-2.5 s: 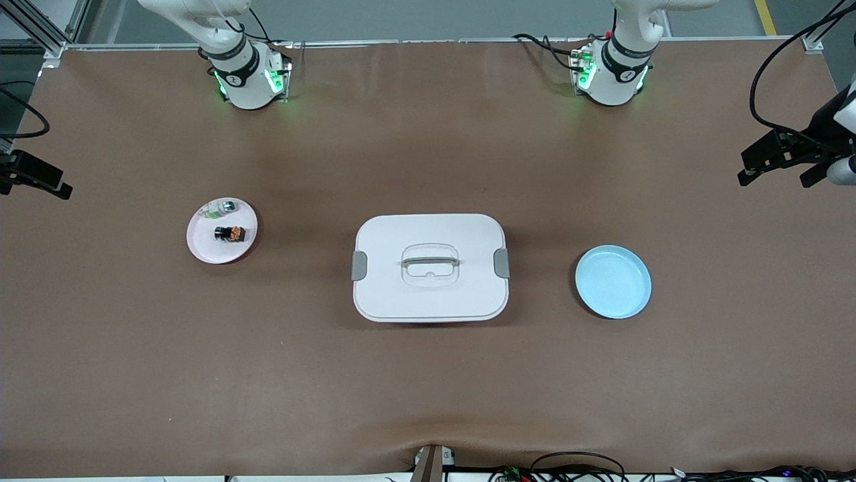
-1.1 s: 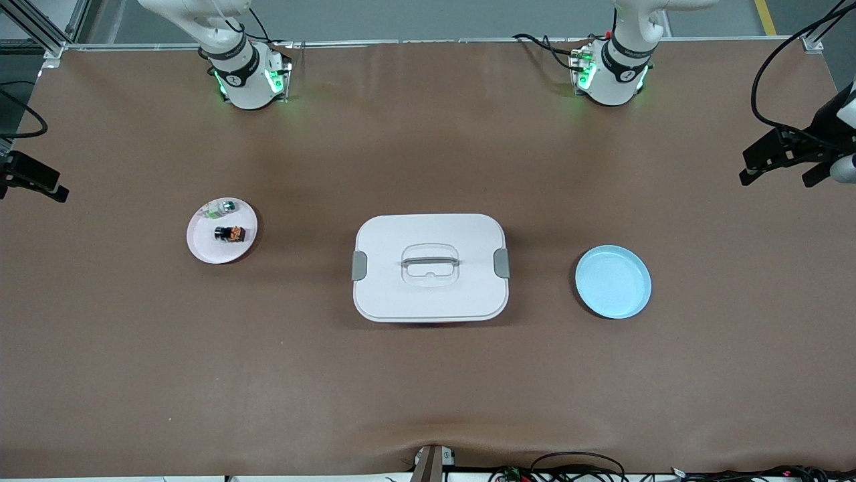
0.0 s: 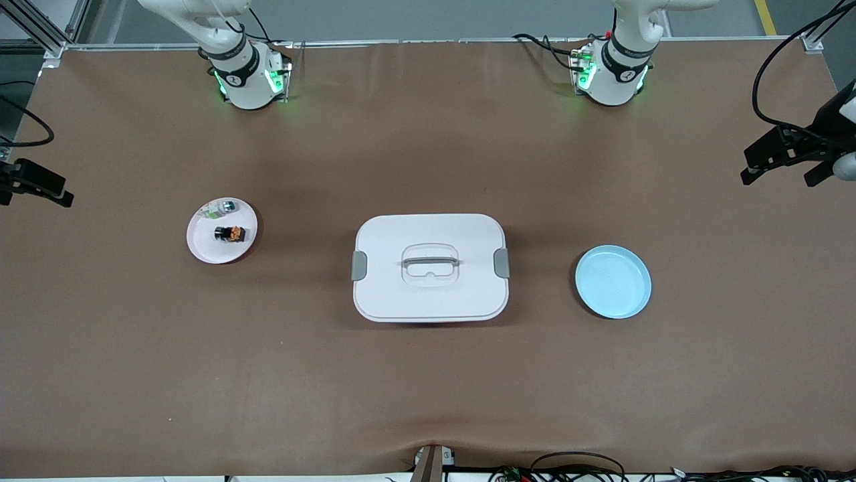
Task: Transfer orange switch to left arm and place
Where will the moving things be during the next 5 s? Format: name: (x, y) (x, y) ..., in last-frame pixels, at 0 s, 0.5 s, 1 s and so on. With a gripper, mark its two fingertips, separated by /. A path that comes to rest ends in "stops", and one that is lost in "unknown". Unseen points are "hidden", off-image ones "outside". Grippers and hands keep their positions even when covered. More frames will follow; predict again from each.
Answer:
robot's right gripper: (12, 200)/(69, 202) (23, 206)/(78, 208) (89, 220)/(136, 219) (145, 218)/(185, 217) (191, 219)/(227, 219) (203, 224)/(239, 223) (200, 234)/(235, 232) (205, 238)/(239, 237) stops

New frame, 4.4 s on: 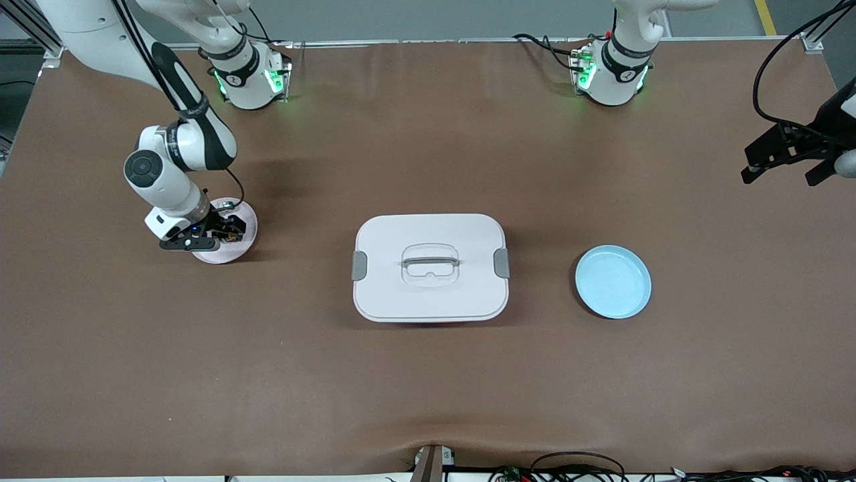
orange and black switch: (230, 234) (230, 234) (230, 234) (225, 231) (221, 224) (217, 216) (245, 216) (306, 231) (365, 253) (402, 255) (430, 256)
robot's left gripper: (746, 180)/(805, 182) (745, 179)/(805, 181) (739, 179)/(799, 182) (724, 173)/(782, 179) (701, 158)/(752, 170) (668, 145)/(704, 160) (617, 156)/(643, 172) (553, 170)/(578, 185) (491, 207)/(513, 215) (444, 229)/(470, 237) (431, 235)/(459, 247)
robot's right gripper: (205, 237)/(238, 236) (210, 237)/(235, 236) (210, 237)/(235, 236) (207, 238)/(232, 238) (199, 238)/(227, 234) (187, 236)/(217, 229) (214, 222)/(246, 221) (292, 219)/(316, 237) (365, 231)/(376, 262) (411, 240)/(413, 276) (435, 232)/(435, 268)

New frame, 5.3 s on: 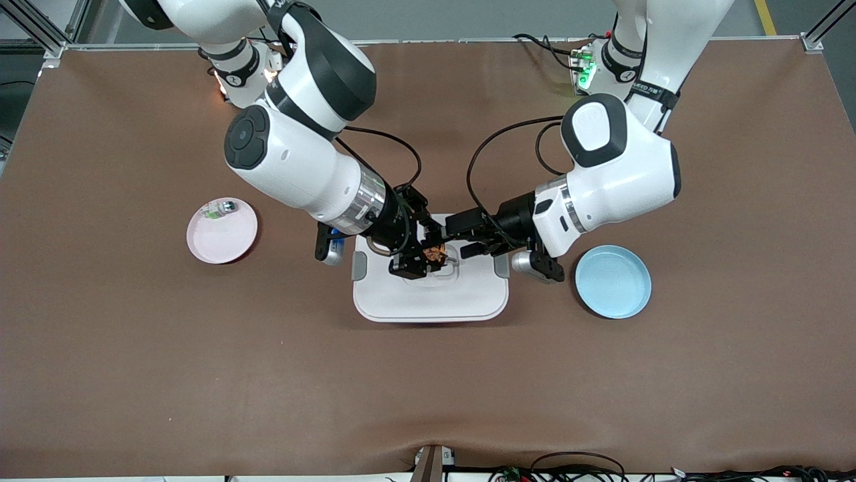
orange and black switch: (433, 254) (438, 257) (443, 260) (444, 262) (450, 265) (486, 247) (560, 214) (648, 184) (660, 194) (649, 215) (631, 231)
robot's left gripper: (432, 241)/(459, 253) (428, 243)/(456, 255) (427, 246)/(443, 254) (427, 248)/(439, 253) (432, 254)/(442, 259) (457, 236)/(466, 242) (550, 187)/(561, 195) (642, 165)/(657, 166) (645, 186)/(659, 176) (647, 227)/(652, 213) (630, 243)/(632, 229)
robot's right gripper: (438, 231)/(437, 267) (446, 233)/(445, 269) (448, 235)/(446, 271) (448, 235)/(447, 272) (442, 232)/(442, 280) (366, 245)/(381, 289) (257, 255)/(290, 284) (159, 267)/(205, 278) (105, 269)/(154, 272) (84, 260)/(134, 264) (47, 246)/(102, 252)

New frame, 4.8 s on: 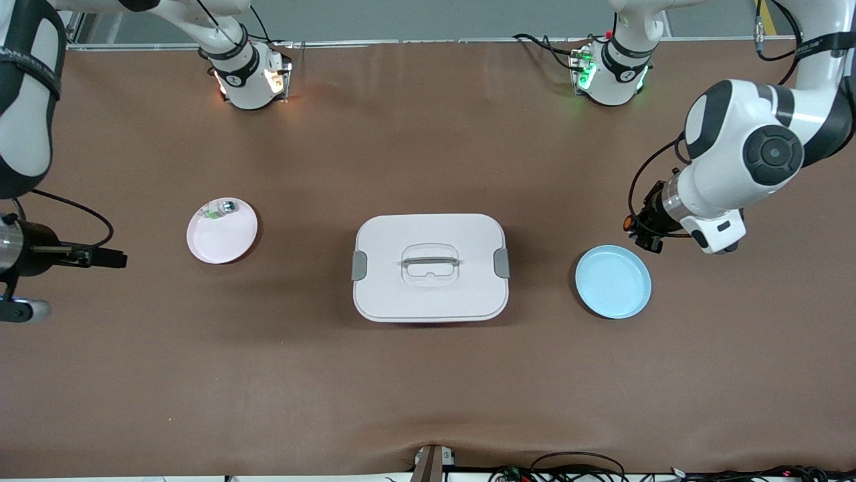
orange and black switch: (635, 226) (626, 236) (625, 245) (622, 261) (617, 270) (615, 274) stops
robot's left gripper: (635, 237)/(638, 222) (627, 246)/(628, 232) (626, 255)/(626, 241) (623, 270)/(622, 257) (616, 278)/(615, 266) (614, 284)/(613, 272) (610, 286)/(609, 274) (611, 290)/(609, 272) (616, 299)/(610, 266) stops
robot's right gripper: (72, 256)/(124, 261) (27, 226)/(86, 234) (15, 225)/(77, 234) (53, 233)/(116, 235) (49, 218)/(107, 226) (38, 219)/(89, 229) (39, 214)/(89, 224) (46, 209)/(95, 219) (48, 204)/(97, 214) (42, 201)/(94, 209) (40, 196)/(95, 202)

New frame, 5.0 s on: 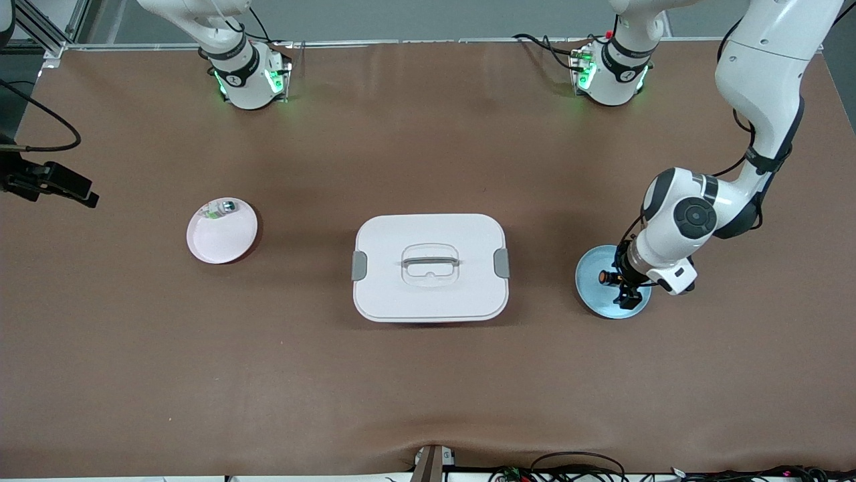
robot's left gripper: (618, 302)/(616, 268) (613, 296)/(626, 268) (606, 291)/(631, 271) (607, 286)/(638, 277) (623, 278)/(658, 273) (672, 257)/(714, 251) (712, 247)/(759, 240) (705, 245)/(752, 238) (712, 236)/(760, 229) (717, 208)/(770, 204) (731, 200)/(785, 197)

